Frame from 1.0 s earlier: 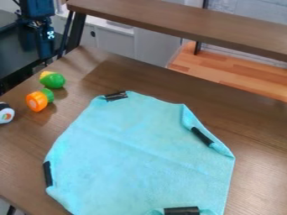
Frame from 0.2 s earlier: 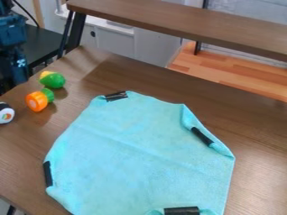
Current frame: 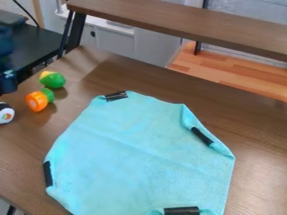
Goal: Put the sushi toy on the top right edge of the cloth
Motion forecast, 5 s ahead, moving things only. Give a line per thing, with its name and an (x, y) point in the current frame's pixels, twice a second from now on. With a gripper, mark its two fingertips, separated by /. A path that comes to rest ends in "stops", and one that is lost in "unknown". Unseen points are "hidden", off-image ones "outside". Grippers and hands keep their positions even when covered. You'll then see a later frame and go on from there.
black and white sushi toy: (4, 113) (4, 113) (6, 114) (5, 118) (10, 114) (31, 104) (106, 111) (152, 119) (183, 124) (187, 132) (187, 133)
robot gripper: (0, 84)/(10, 93) (0, 102)/(3, 111) (0, 115)/(6, 123) (0, 117)/(8, 124) (2, 113)/(11, 118) (21, 104)/(32, 107) (97, 113)/(109, 114) (144, 119)/(157, 122) (176, 123)/(189, 126) (167, 111)/(186, 121) (114, 48)/(135, 56)

